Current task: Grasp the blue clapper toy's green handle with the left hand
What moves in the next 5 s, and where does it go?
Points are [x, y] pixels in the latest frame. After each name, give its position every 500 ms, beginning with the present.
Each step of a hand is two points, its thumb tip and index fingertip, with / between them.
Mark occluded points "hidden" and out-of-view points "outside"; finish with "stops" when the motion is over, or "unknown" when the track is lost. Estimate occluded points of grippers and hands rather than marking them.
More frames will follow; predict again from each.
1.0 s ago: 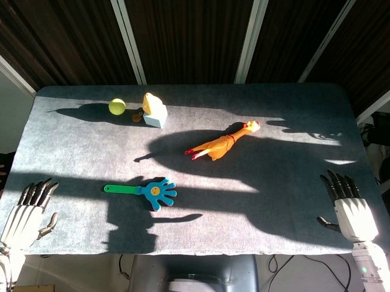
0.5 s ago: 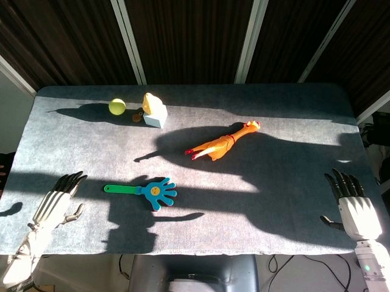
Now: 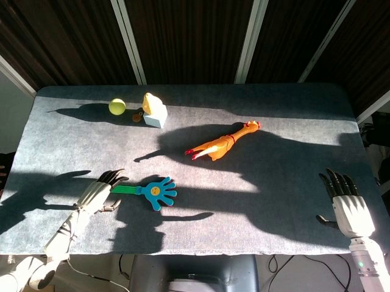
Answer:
blue hand clapper with green handle: [146, 192] [146, 192] [146, 192] [147, 192] [146, 184] [115, 160] [96, 155] [118, 173] [74, 146] [135, 179] [139, 185]
left hand: [120, 200]/[128, 178] [130, 200]/[138, 180] [135, 199]/[140, 182] [138, 195]/[141, 184] [137, 190]/[141, 179] [114, 178]/[116, 166] [98, 178]/[100, 166] [112, 187]/[117, 177] [87, 174]/[90, 163] [123, 186]/[128, 176] [129, 190]/[134, 177]

